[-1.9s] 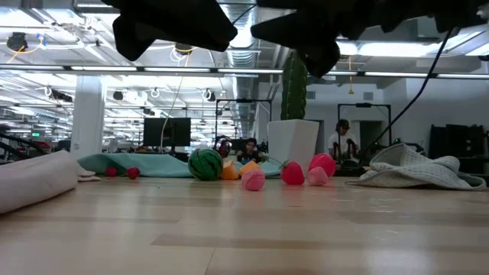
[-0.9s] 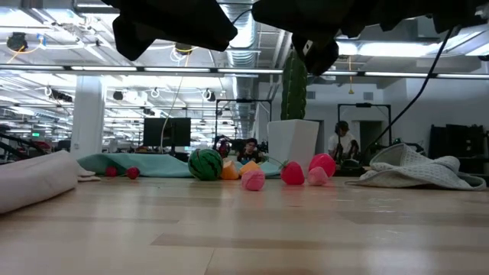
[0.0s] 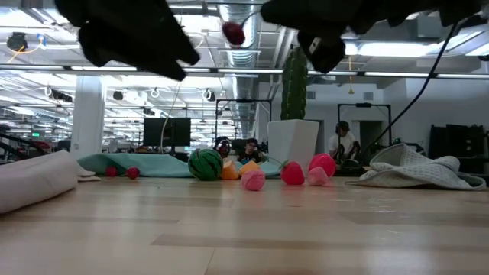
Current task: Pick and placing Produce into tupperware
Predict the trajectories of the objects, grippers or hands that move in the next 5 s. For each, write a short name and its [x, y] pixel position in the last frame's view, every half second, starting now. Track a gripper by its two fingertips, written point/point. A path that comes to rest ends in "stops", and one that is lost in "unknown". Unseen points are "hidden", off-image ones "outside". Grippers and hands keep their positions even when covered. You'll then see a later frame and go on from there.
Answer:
robot's left gripper: [182, 78]/[191, 64] [161, 46]/[165, 29] outside outside outside outside [145, 7]/outside [145, 14]/outside [102, 23]/outside [109, 72]/[93, 44] [57, 92]/[41, 78]
robot's right gripper: [270, 14]/[270, 14] outside outside outside outside outside outside outside outside/[406, 7] [402, 2]/[395, 11] [402, 2]/[395, 12]

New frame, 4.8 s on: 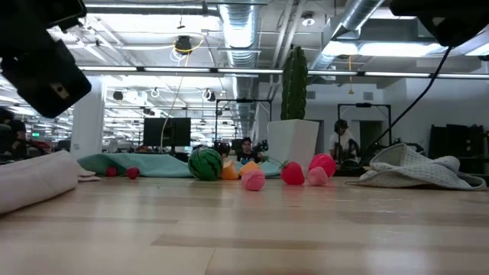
robot's left gripper: [78, 80]/[60, 57] outside outside outside outside outside outside outside outside outside outside
robot's right gripper: [402, 2]/[395, 12] [402, 2]/[395, 12] [403, 4]/[396, 13] [402, 5]/[395, 14] [391, 11]/[386, 19] [389, 13]/[383, 21] stops

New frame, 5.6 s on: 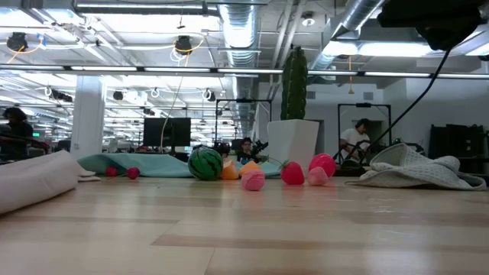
robot's right gripper: [386, 17]/[381, 25] [357, 33]/[355, 39] [326, 53]/[326, 57] [306, 68]/[309, 71] [297, 78]/[300, 81] [293, 84]/[296, 86] [291, 88]/[295, 89] stops

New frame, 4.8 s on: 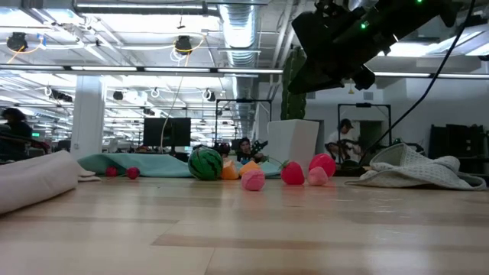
pink toy peach: hidden [31, 81] [159, 25] [206, 4] [212, 3] [217, 1] [221, 1] hidden hidden hidden hidden
robot's left gripper: outside [77, 74]/[48, 60] [206, 21]/outside outside outside outside outside outside outside outside outside
robot's right gripper: [291, 89]/[295, 90] [291, 89]/[295, 90] [291, 89]/[295, 90] [291, 89]/[295, 90] [291, 89]/[295, 90] [278, 64]/[281, 67] outside [419, 15]/[415, 20] [435, 45]/[431, 49] stops

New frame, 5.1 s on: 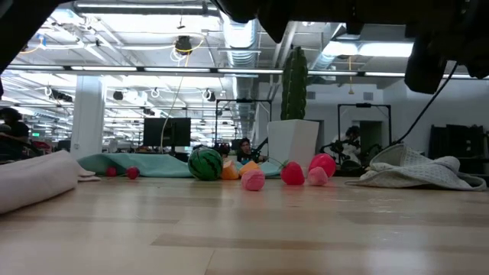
robot's left gripper: outside outside outside outside outside [221, 11]/outside [213, 23]/[213, 3] outside [176, 34]/[171, 12] [175, 41]/[169, 18] [175, 40]/[169, 18]
robot's right gripper: [436, 48]/[432, 52] [435, 47]/[432, 52] [433, 36]/[428, 41] [401, 50]/[398, 54] [346, 61]/[345, 65] [312, 101]/[314, 104] [291, 91]/[293, 94] [291, 104]/[292, 106] [297, 118]/[298, 120] [273, 132]/[277, 135] [272, 148]/[276, 149]

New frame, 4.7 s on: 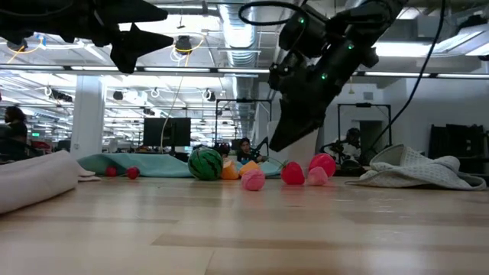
red toy strawberry: [293, 173] [293, 173] [293, 173] [293, 173] [293, 173] [293, 137] [294, 102] hidden hidden hidden hidden
robot's right gripper: [272, 145]/[276, 147] [272, 152]/[275, 152] [271, 151]/[275, 152] [271, 158]/[274, 158] [275, 160]/[275, 160] [270, 137]/[270, 137] [292, 67]/[293, 68] [364, 0]/[364, 1] outside outside outside

